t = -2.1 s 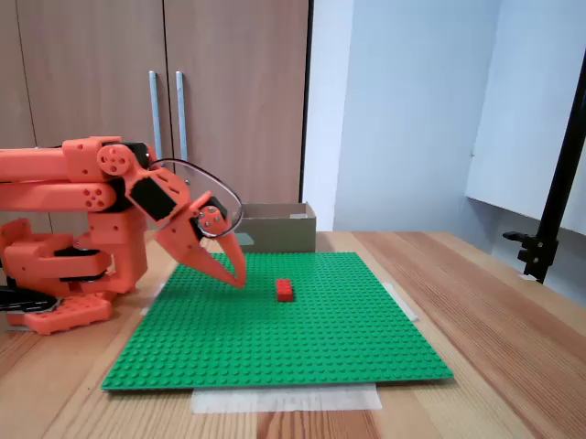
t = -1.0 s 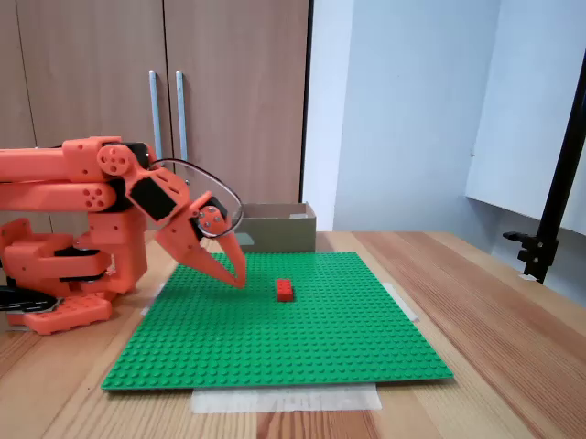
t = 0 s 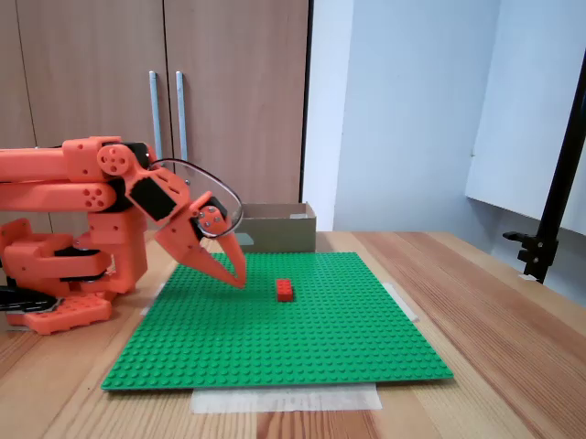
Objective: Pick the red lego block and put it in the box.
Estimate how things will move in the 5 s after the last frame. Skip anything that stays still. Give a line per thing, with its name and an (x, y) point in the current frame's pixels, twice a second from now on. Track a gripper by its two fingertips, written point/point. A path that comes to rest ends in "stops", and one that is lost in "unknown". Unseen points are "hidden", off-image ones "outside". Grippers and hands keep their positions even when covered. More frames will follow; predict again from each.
gripper: (235, 306)/(235, 306) (235, 306)/(235, 306) (235, 306)/(235, 306) (235, 306)/(235, 306) (235, 306)/(235, 306) (235, 306)/(235, 306) (235, 306)/(235, 306) (236, 302)/(236, 302) (246, 271)/(246, 271) (273, 246)/(273, 246) (282, 252)/(282, 252)

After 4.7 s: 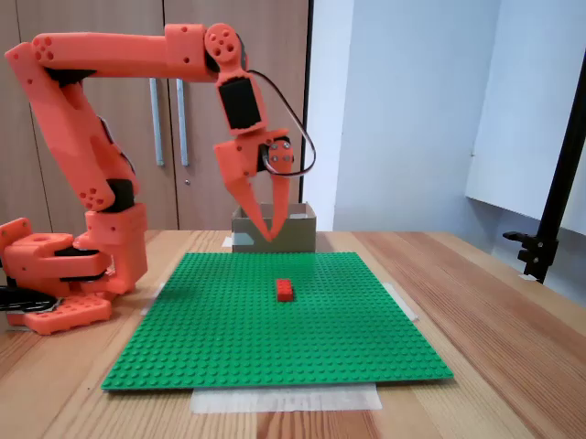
red lego block: (284, 290) (284, 290) (284, 290) (284, 290) (284, 290) (284, 290) (290, 278) (296, 266) (302, 253) (295, 213) (288, 173)
gripper: (278, 245)/(278, 245) (283, 259)/(291, 258) (280, 275)/(311, 273) (269, 290)/(303, 289) (273, 296)/(307, 294) (280, 301)/(306, 297) (285, 302)/(299, 300) (283, 302)/(294, 300) (303, 264)/(314, 261) (317, 207)/(327, 203) (298, 168)/(305, 163)

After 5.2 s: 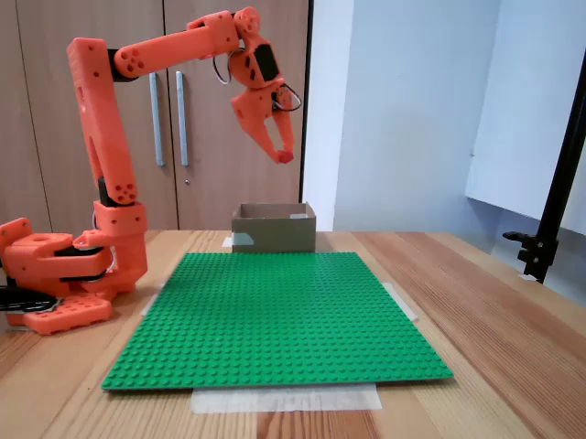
red lego block: (285, 156) (265, 155) (268, 179) (276, 198) (278, 198) (276, 198) hidden hidden hidden hidden hidden
gripper: (286, 163)/(293, 159) (264, 160)/(270, 156) (267, 185)/(273, 181) (274, 209)/(280, 206) (277, 205)/(283, 202) (274, 206)/(282, 203) (273, 205)/(282, 201) (271, 191)/(272, 191) (270, 195)/(270, 195) (270, 214)/(271, 214) (254, 248)/(254, 248)

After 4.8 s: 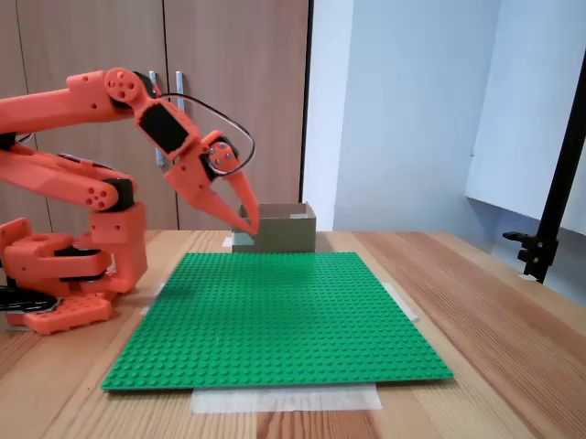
gripper: (261, 235)/(261, 235) (251, 261)/(251, 261) (244, 280)/(244, 280) (238, 291)/(238, 291) (230, 306)/(230, 306) (228, 310)/(228, 310) stops

